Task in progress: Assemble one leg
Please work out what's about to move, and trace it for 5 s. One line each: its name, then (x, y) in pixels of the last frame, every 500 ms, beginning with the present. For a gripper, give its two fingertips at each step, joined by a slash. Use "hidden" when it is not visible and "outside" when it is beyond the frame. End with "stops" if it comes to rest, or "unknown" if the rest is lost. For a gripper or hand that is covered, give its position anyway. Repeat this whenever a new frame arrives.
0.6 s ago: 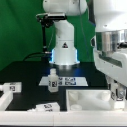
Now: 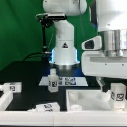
gripper: (107, 92)/outside (107, 93)/outside (112, 93)/(124, 93) (111, 92)/(119, 95) (112, 92)/(117, 95) (110, 91)/outside (109, 93)/outside (115, 93)/(126, 94) (116, 92)/(124, 95) (117, 93)/(123, 96) (108, 93)/outside

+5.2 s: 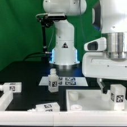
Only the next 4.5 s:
white table leg: (118, 97) (118, 97) (118, 98) (116, 98) (117, 98) (117, 97) (116, 97) (115, 97) (111, 96) (110, 97)
white square tabletop: (97, 102) (97, 102) (97, 102) (97, 102) (97, 102) (96, 102) (95, 102) (94, 101) (90, 100) (90, 101)
gripper: (107, 93)/outside (110, 95)/outside (113, 95)/(124, 96) (113, 94)/(119, 97) (114, 94)/(119, 97) (106, 94)/outside (104, 95)/outside (110, 95)/(121, 96) (105, 94)/(116, 96) (103, 93)/(115, 96)

